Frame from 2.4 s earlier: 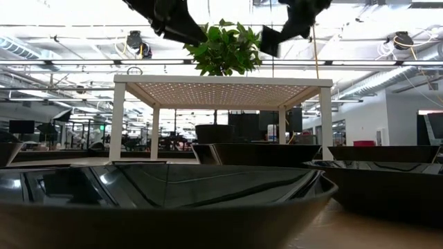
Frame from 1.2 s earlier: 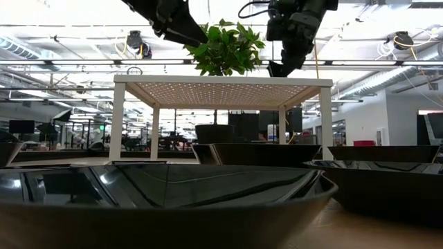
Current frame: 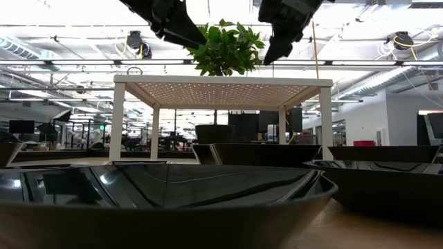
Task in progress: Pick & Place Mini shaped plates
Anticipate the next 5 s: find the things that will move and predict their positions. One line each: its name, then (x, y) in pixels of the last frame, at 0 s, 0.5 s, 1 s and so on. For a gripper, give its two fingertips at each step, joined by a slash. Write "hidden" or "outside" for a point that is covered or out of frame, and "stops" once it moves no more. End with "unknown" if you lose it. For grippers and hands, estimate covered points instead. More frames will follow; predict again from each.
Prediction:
robot's left gripper: (201, 47)/(206, 42) (185, 46)/(191, 41) (161, 48)/(169, 35) (154, 32)/(152, 8) (157, 34)/(152, 8) (156, 39)/(151, 16) (139, 52)/(125, 26) (72, 78)/(50, 34) (34, 182)/(37, 172) (40, 185)/(44, 179) (30, 184)/(30, 182)
robot's right gripper: (267, 58)/(266, 62) (291, 42)/(290, 47) (323, 24)/(319, 30) (336, 12)/(330, 18) outside outside/(331, 10) (335, 2)/(322, 11) outside/(315, 3) outside stops

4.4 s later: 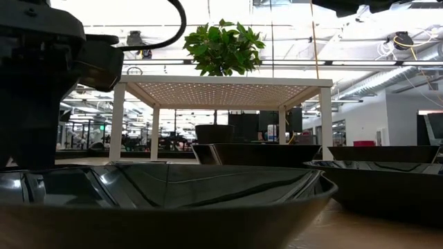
small black plate: (36, 176) (36, 176) (71, 110) (75, 21) hidden (243, 12) (248, 16) (251, 17) (252, 21) (254, 41) (269, 69)
robot's left gripper: (43, 185)/(48, 178) (34, 184)/(36, 182) (59, 122)/(59, 122) outside outside (236, 15)/(236, 15) (239, 13)/(239, 13) (240, 13)/(241, 13) (223, 3)/outside (201, 26)/(202, 13) (202, 29)/(203, 17)
robot's right gripper: outside outside outside/(315, 0) outside (277, 6)/(280, 12) (261, 17)/(265, 22) (256, 25)/(260, 29) (258, 26)/(259, 26) (259, 27)/(259, 27) (265, 49)/(265, 49) (278, 73)/(278, 73)

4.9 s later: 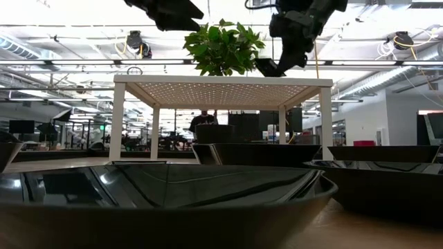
robot's left gripper: (202, 28)/(203, 17) (202, 28)/(203, 17) (202, 28)/(204, 17) (200, 32)/(202, 20) (174, 50)/(158, 37) (158, 71)/(133, 57) (145, 126)/(138, 131) (153, 151)/(156, 160) (144, 172)/(140, 182) (133, 181)/(123, 185) (131, 182)/(128, 183)
robot's right gripper: (278, 72)/(278, 72) (283, 78)/(283, 78) (283, 80)/(283, 81) (275, 75)/(275, 78) (262, 35)/(261, 39) outside/(252, 5) outside outside outside outside outside

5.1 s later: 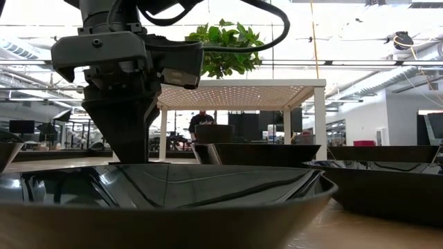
small black plate: (139, 172) (121, 148) (165, 13) hidden (237, 12) (239, 13) (241, 12) (243, 15) (244, 20) (251, 31) (266, 50)
robot's left gripper: (131, 182)/(128, 183) (131, 141)/(131, 140) outside outside (235, 5)/(235, 5) (236, 2)/(237, 2) outside/(237, 0) outside outside (182, 16)/(186, 3) (181, 25)/(186, 14)
robot's right gripper: outside outside outside outside/(274, 0) (248, 10)/(255, 17) (247, 17)/(251, 21) (249, 19)/(249, 20) (249, 19)/(249, 19) (249, 25)/(249, 25) (263, 41)/(263, 41) (287, 73)/(287, 73)

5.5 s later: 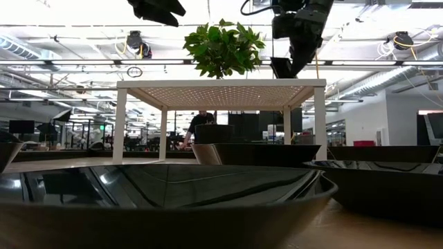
robot's left gripper: (180, 25)/(186, 15) (180, 25)/(186, 15) (180, 25)/(186, 15) (181, 25)/(186, 14) outside (149, 3)/outside (134, 8)/outside (133, 7)/outside (135, 11)/outside (140, 23)/(137, 2) (120, 48)/(121, 29)
robot's right gripper: (294, 74)/(294, 74) (293, 74)/(293, 74) (284, 71)/(283, 74) (270, 63)/(269, 67) (273, 40)/(273, 44) (308, 45)/(308, 48) (332, 43)/(331, 47) (335, 55)/(334, 59) (331, 66)/(330, 69) (331, 71)/(330, 74) (331, 71)/(330, 74)

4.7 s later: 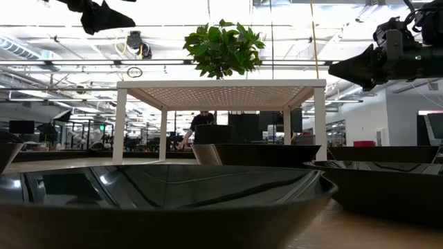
small black plate: (4, 157) (4, 157) (4, 157) (4, 157) (6, 157) (9, 158) (47, 135) (109, 96) (171, 58) hidden (170, 82)
robot's left gripper: (138, 22)/outside (82, 79)/(85, 61) outside/(18, 102) outside outside outside (9, 111)/(9, 111) (133, 2)/(133, 2) (163, 61)/(163, 61) (167, 89)/(167, 88) (168, 87)/(170, 86)

